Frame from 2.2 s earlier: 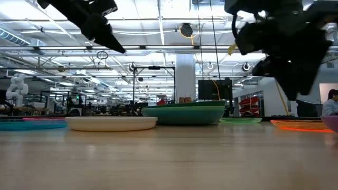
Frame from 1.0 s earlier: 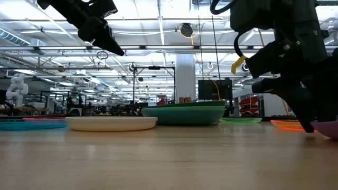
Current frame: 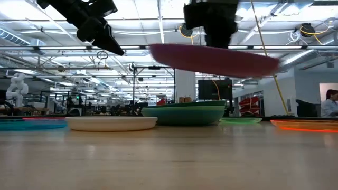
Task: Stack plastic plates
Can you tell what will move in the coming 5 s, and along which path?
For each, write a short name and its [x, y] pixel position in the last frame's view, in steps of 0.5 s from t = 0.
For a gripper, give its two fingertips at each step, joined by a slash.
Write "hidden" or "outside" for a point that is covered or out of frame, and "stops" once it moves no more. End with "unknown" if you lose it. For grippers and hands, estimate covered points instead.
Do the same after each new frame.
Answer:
purple plastic plate: [214, 60] [202, 74] [190, 87] [180, 98] [179, 100] [177, 103] stops
robot's left gripper: [123, 53]/[123, 54] [122, 55]/[121, 55] [123, 55]/[122, 55] [123, 55]/[122, 55] [120, 58]/[119, 58] [110, 65]/[109, 65] [106, 68]/[105, 67] [109, 61]/[108, 60] [111, 67]/[111, 65] [113, 93]/[113, 95] [120, 101]/[120, 102]
robot's right gripper: [211, 66]/[211, 66] [202, 74]/[202, 74] [202, 86]/[202, 86] [199, 85]/[201, 86] [186, 75]/[190, 77] [163, 55]/[166, 56] [165, 47]/[166, 50] [190, 4]/[188, 7] [205, 2]/[203, 5] [208, 2]/[206, 5] [208, 2]/[206, 5]

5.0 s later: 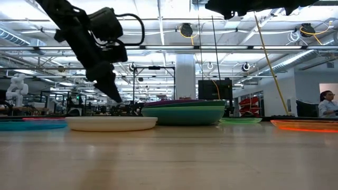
cream plastic plate: [111, 123] [111, 123] [111, 123] [111, 124] [109, 120] [141, 86] [167, 69] [175, 82] hidden hidden hidden
robot's left gripper: [120, 101]/[120, 102] [118, 116]/[118, 119] [117, 121]/[117, 124] [116, 123]/[116, 124] [116, 116]/[116, 116] [140, 80]/[140, 79] [156, 60]/[156, 60] [162, 77]/[162, 77] [161, 87]/[162, 87] [162, 88]/[163, 88] [165, 70]/[165, 70]
robot's right gripper: [208, 2]/[206, 5] [208, 3]/[206, 6] [209, 4]/[206, 7] [208, 4]/[206, 7] [209, 4]/[206, 7] [209, 5]/[206, 8] [207, 12]/[206, 14] [208, 15]/[207, 17] [209, 16]/[207, 18] [209, 18]/[208, 20] [210, 27]/[209, 29]

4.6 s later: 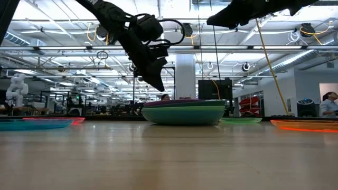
translucent orange plate: [308, 126] [308, 126] [308, 126] [308, 126] [308, 126] [308, 126] [308, 126] [308, 126] [307, 125] [306, 124] [300, 117]
robot's left gripper: [162, 89]/[163, 89] [164, 61]/[165, 61] [145, 35]/[145, 34] [136, 22]/[136, 21] [127, 38]/[127, 38] [127, 39]/[126, 39] [126, 39]/[126, 39] [125, 41]/[125, 41] stops
robot's right gripper: [209, 20]/[207, 22] [212, 30]/[211, 33] [227, 27]/[223, 31] [241, 55]/[240, 59] [256, 77]/[257, 83] [257, 69]/[258, 76] [289, 95]/[290, 99] [313, 117]/[312, 118] [308, 129]/[308, 129] [307, 129]/[307, 129] [300, 112]/[300, 112]

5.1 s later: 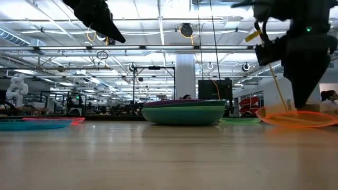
translucent orange plate: [299, 116] [266, 80] [220, 60] [206, 73] [193, 86] [181, 97] hidden hidden hidden hidden hidden
robot's left gripper: [125, 41]/[124, 41] [124, 41]/[124, 41] [125, 41]/[124, 41] [125, 41]/[124, 41] [125, 41]/[124, 41] [125, 41]/[124, 41] [125, 41]/[124, 41] [112, 53]/[112, 53] [94, 64]/[93, 64] [75, 94]/[72, 94] [69, 105]/[66, 104]
robot's right gripper: [298, 108]/[298, 108] [266, 66]/[266, 66] [224, 47]/[224, 47] [200, 69]/[200, 69] [194, 90]/[194, 90] [192, 92]/[191, 90] [192, 93]/[191, 90] [200, 93]/[198, 90] [203, 66]/[203, 64] [203, 45]/[203, 44] [203, 45]/[204, 45]

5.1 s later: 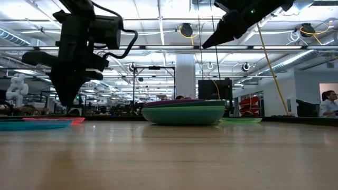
translucent blue plate: [33, 125] [33, 125] [33, 125] [33, 125] [33, 125] [33, 125] [33, 125] [35, 123] [37, 124] [41, 122] [67, 110]
robot's left gripper: [67, 106]/[63, 106] [75, 114]/[62, 116] [74, 118]/[62, 118] [75, 118]/[63, 118] [75, 118]/[63, 118] [72, 126]/[60, 126] [72, 127]/[59, 126] [67, 126]/[61, 126] [67, 122]/[65, 122] [71, 117]/[69, 117] [87, 103]/[87, 103]

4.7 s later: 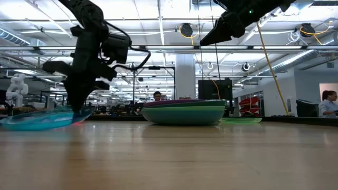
translucent blue plate: [47, 119] [81, 105] [111, 94] [137, 90] [162, 86] [167, 90] [167, 97] [166, 101] hidden hidden hidden
robot's left gripper: [75, 112]/[74, 112] [95, 96]/[95, 96] [129, 74]/[129, 74] [145, 64]/[145, 64] [152, 72]/[152, 72] [154, 77]/[154, 77] [155, 76]/[155, 76] [153, 77]/[156, 75] [155, 72]/[156, 69] [143, 67]/[142, 65] [140, 39]/[139, 36]
robot's right gripper: [201, 44]/[201, 43] [201, 44]/[202, 43] [202, 45]/[202, 44] [202, 45]/[202, 44] [203, 45]/[203, 45] [203, 46]/[203, 45] [203, 46]/[203, 45] [203, 46]/[203, 45] [207, 51]/[207, 50] [225, 73]/[228, 73] [251, 105]/[251, 103]

